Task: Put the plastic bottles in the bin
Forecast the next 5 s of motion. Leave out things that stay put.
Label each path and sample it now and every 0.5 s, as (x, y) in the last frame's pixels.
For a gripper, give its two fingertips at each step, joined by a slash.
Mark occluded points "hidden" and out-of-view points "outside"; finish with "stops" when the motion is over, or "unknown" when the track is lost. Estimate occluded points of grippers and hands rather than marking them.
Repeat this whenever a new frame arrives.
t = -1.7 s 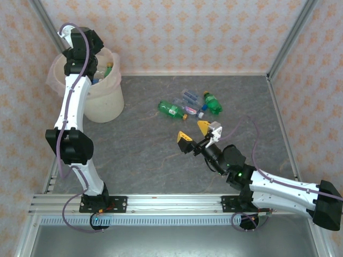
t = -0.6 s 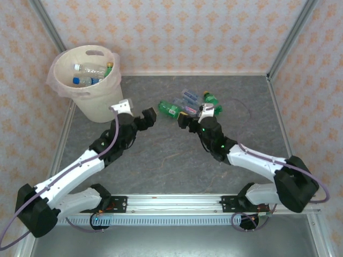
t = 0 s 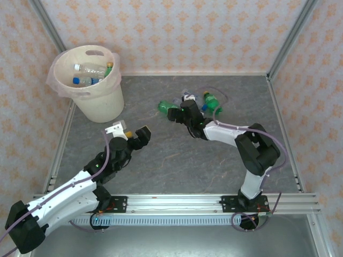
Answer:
green bottle with yellow cap: (172, 110) (172, 110) (171, 109) (171, 108) (171, 107) (170, 110) (169, 115) (169, 118) (168, 119) (166, 121) (164, 120)
robot's left gripper: (131, 132)/(146, 127) (125, 132)/(139, 126) (126, 133)/(140, 127) (127, 134)/(142, 128) (127, 134)/(142, 128) (126, 135)/(139, 129) (126, 132)/(139, 124) (144, 119)/(159, 113) (157, 117)/(170, 113) (162, 115)/(170, 113) (161, 114)/(168, 111)
robot's right gripper: (172, 111)/(186, 111) (169, 111)/(183, 111) (169, 113)/(184, 111) (168, 117)/(181, 115) (169, 118)/(179, 117) (173, 120)/(177, 120) (170, 126)/(174, 125) (172, 134)/(177, 132) (172, 134)/(176, 132) (170, 136)/(174, 134) (166, 139)/(181, 129)

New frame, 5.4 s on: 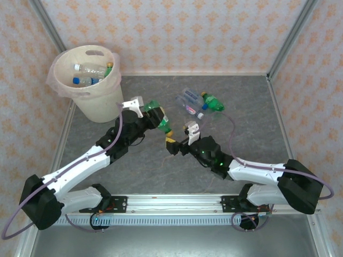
green bottle with yellow cap: (158, 117) (138, 102) (109, 77) (88, 62) (80, 56) (91, 65) (95, 71) stops
robot's left gripper: (154, 111)/(161, 109) (132, 96)/(142, 93) (98, 73)/(109, 68) (73, 61)/(84, 54) (65, 53)/(74, 45) (74, 55)/(84, 47) (71, 57)/(88, 43) (89, 62)/(107, 49) (114, 89)/(133, 82) (133, 107)/(152, 104) (131, 121)/(148, 116)
robot's right gripper: (167, 138)/(183, 128) (172, 134)/(188, 126) (177, 131)/(192, 124) (179, 130)/(194, 123) (180, 130)/(195, 123) (180, 129)/(196, 123) (180, 129)/(196, 123) (183, 127)/(199, 122) (194, 119)/(211, 119) (200, 111)/(218, 114) (194, 109)/(212, 112)

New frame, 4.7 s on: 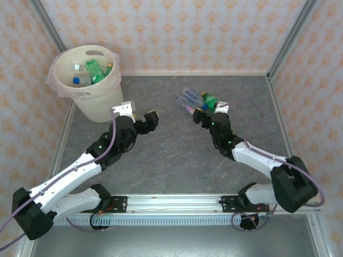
clear bottle with white cap: (189, 107) (189, 107) (188, 107) (185, 106) (183, 105) (181, 105) (180, 107) (174, 108) (164, 113) (161, 119) (158, 119)
robot's left gripper: (135, 115)/(153, 111) (130, 121)/(147, 117) (130, 122)/(147, 117) (130, 122)/(147, 117) (131, 123)/(147, 118) (131, 123)/(147, 118) (131, 123)/(147, 118) (130, 123)/(147, 118) (136, 117)/(149, 110) (149, 117)/(159, 111) (153, 115)/(160, 112)
robot's right gripper: (199, 110)/(217, 113) (191, 106)/(208, 109) (186, 110)/(203, 111) (181, 112)/(196, 112) (181, 116)/(193, 115) (183, 117)/(191, 117) (185, 117)/(188, 117) (180, 123)/(183, 122) (171, 132)/(174, 130) (170, 137)/(174, 134) (169, 138)/(176, 133)

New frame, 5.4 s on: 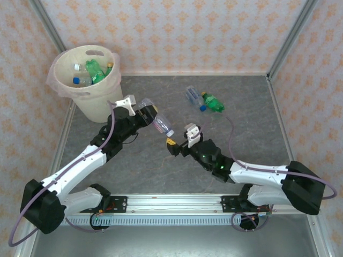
clear bottle with white cap: (156, 116) (133, 98) (92, 74) hidden hidden (70, 52) hidden hidden hidden hidden (78, 63)
robot's left gripper: (148, 111)/(155, 107) (122, 95)/(132, 91) (77, 72)/(91, 66) (51, 55)/(64, 48) (56, 49)/(68, 43) (56, 51)/(76, 41) (51, 48)/(72, 37) (57, 52)/(75, 41) (71, 53)/(88, 45) (68, 50)/(85, 41) (88, 62)/(106, 53)
robot's right gripper: (169, 138)/(186, 127) (175, 135)/(192, 124) (176, 134)/(193, 124) (177, 134)/(194, 124) (176, 135)/(193, 125) (175, 136)/(191, 126) (175, 136)/(191, 126) (173, 137)/(190, 127) (171, 139)/(188, 129) (173, 136)/(190, 127) (186, 120)/(204, 118)

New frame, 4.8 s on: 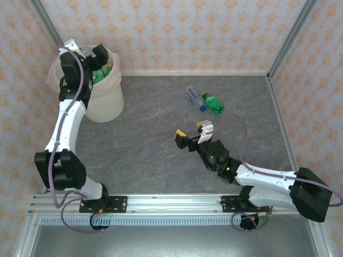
clear bottle with blue cap: (195, 97) (195, 97) (195, 97) (195, 97) (196, 97) (196, 97) (196, 97) (185, 102) (171, 108) (166, 119) (166, 121)
robot's left gripper: (81, 57)/(99, 47) (108, 85)/(125, 78) (139, 115)/(157, 114) (141, 126)/(158, 125) (135, 125)/(152, 123) (135, 126)/(152, 124) (134, 126)/(151, 124) (135, 127)/(150, 124) (142, 125)/(154, 120) (152, 114)/(163, 110) (159, 115)/(167, 114)
robot's right gripper: (179, 130)/(197, 124) (195, 109)/(213, 111) (194, 103)/(208, 106) (194, 100)/(207, 104) (192, 100)/(205, 103) (189, 104)/(200, 106) (193, 106)/(197, 107) (191, 110)/(195, 110) (173, 123)/(177, 121) (170, 136)/(173, 133) (171, 138)/(175, 134)

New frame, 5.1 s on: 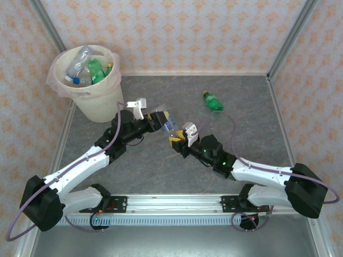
clear bottle with blue cap: (167, 121) (162, 117) (130, 92) hidden hidden hidden hidden (81, 83) stops
robot's left gripper: (160, 115)/(167, 114) (153, 110)/(160, 109) (111, 85)/(121, 81) (65, 63)/(76, 56) (57, 57)/(68, 49) (64, 61)/(83, 52) (71, 62)/(92, 51) (91, 67)/(111, 57) (117, 93)/(136, 86) (141, 113)/(160, 112) (143, 119)/(162, 118)
robot's right gripper: (171, 137)/(175, 134) (168, 139)/(182, 127) (172, 137)/(187, 125) (176, 136)/(191, 125) (179, 136)/(193, 125) (178, 136)/(193, 125) (179, 135)/(193, 125) (183, 129)/(199, 123) (201, 110)/(219, 113) (209, 99)/(226, 107) (212, 95)/(228, 103)

